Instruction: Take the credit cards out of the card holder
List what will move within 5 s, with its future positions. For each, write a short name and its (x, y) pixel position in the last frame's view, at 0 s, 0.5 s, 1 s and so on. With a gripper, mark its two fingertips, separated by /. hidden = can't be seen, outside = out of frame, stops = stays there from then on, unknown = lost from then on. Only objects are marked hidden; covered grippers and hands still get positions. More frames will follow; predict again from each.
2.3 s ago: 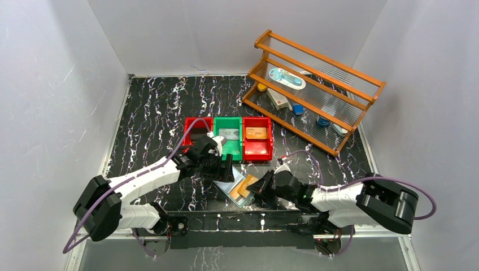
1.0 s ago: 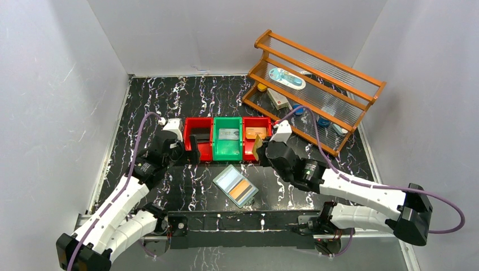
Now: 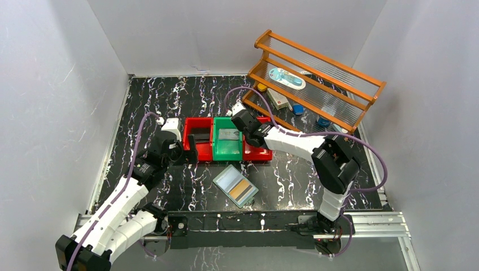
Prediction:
left gripper: (195, 163)/(198, 154) (195, 163)/(198, 154) (196, 163)/(198, 154) (197, 163)/(198, 154) (197, 164)/(199, 155) (198, 164)/(199, 155) (198, 164)/(200, 156) (200, 165)/(202, 156) (215, 172)/(219, 166) (229, 181)/(234, 177) (234, 187)/(239, 184)
right gripper: (252, 139)/(254, 137) (251, 140)/(254, 138) (251, 140)/(255, 137) (247, 151)/(251, 147) (242, 164)/(247, 158) (238, 176)/(242, 169) (236, 190)/(240, 184) (236, 197)/(240, 191) (238, 196)/(238, 190) (240, 195)/(238, 190) (243, 196)/(241, 191)

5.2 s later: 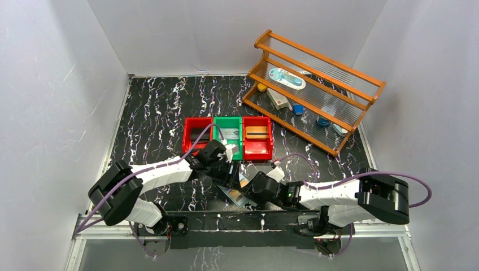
left gripper: (236, 189)/(242, 187) (235, 189)/(241, 188) (236, 190)/(242, 190) (236, 191)/(242, 191) (234, 190)/(240, 190) (232, 190)/(236, 189) (231, 190)/(233, 189) stops

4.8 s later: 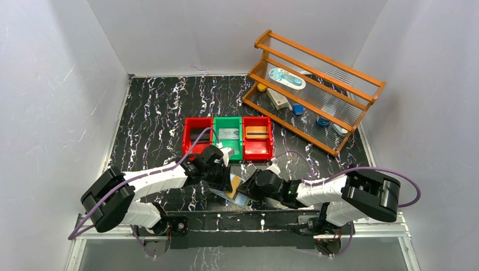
orange credit card: (234, 186) (232, 185) (225, 178) (221, 170) (221, 168) (227, 174) (231, 174) (234, 174) (235, 176) (241, 172) (249, 154)
left gripper: (230, 192)/(232, 191) (227, 190)/(230, 189) (222, 183)/(224, 181) (218, 176)/(220, 174) (218, 174)/(220, 172) (224, 180)/(225, 178) (228, 180)/(230, 178) (231, 180)/(232, 177) (232, 183)/(233, 179) (223, 173)/(228, 167) (206, 170)/(211, 160)
right gripper: (241, 194)/(237, 189) (241, 193)/(237, 188) (242, 191)/(235, 185) (244, 188)/(235, 182) (246, 186)/(237, 179) (245, 186)/(236, 179) (242, 181)/(236, 176) (240, 178)/(238, 174) (240, 178)/(239, 176) (244, 175)/(244, 172) (252, 158)/(253, 155)

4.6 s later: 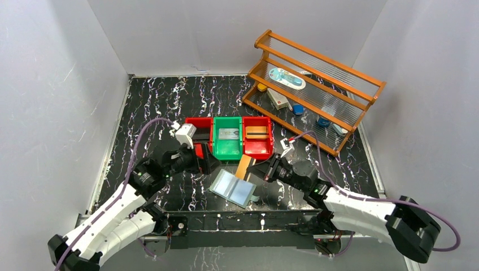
orange credit card: (244, 168) (251, 148) (256, 135) hidden hidden hidden hidden hidden hidden (256, 133) (256, 133)
left gripper: (214, 170)/(221, 162) (203, 170)/(208, 159) (196, 170)/(198, 156) (194, 170)/(196, 155) (193, 169)/(195, 155) (193, 169)/(195, 155) (193, 169)/(195, 155) (192, 169)/(195, 154) (187, 167)/(191, 156) (178, 166)/(184, 160) (178, 166)/(184, 160)
right gripper: (247, 171)/(248, 168) (254, 153)/(255, 150) (256, 140)/(258, 137) (252, 140)/(254, 137) (252, 138)/(254, 136) (252, 139)/(255, 136) (250, 139)/(254, 135) (245, 142)/(247, 135) (231, 158)/(231, 150) (211, 182)/(214, 175) (213, 185)/(216, 179)

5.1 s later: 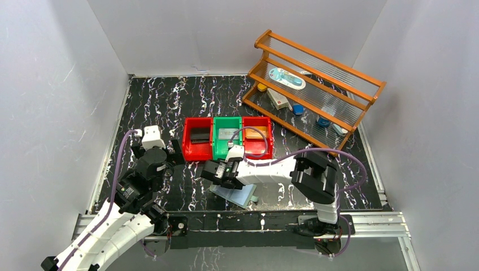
left gripper: (178, 166)/(184, 160) (178, 166)/(184, 160) (178, 166)/(184, 160) (178, 166)/(184, 160) (179, 166)/(185, 160) (189, 168)/(193, 157) (210, 174)/(214, 166) (228, 180)/(233, 178) (231, 182)/(237, 181) stops
right gripper: (213, 185)/(216, 179) (225, 188)/(228, 182) (230, 188)/(233, 182) (238, 190)/(241, 184) (248, 192)/(247, 186) (248, 192)/(245, 185) (247, 192)/(242, 186) (249, 193)/(245, 188) (251, 194)/(248, 189) (249, 193)/(245, 189) (247, 193)/(242, 189)

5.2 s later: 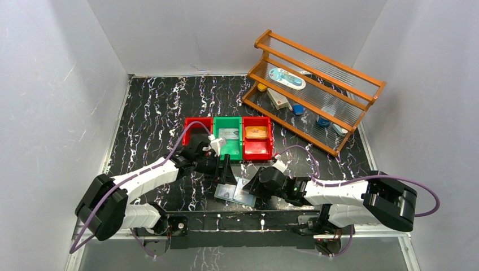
left gripper: (231, 184)/(238, 183) (233, 189)/(240, 188) (235, 192)/(241, 192) (236, 194)/(238, 193) (234, 193)/(236, 192) (233, 193)/(235, 192) (232, 193)/(234, 192) stops

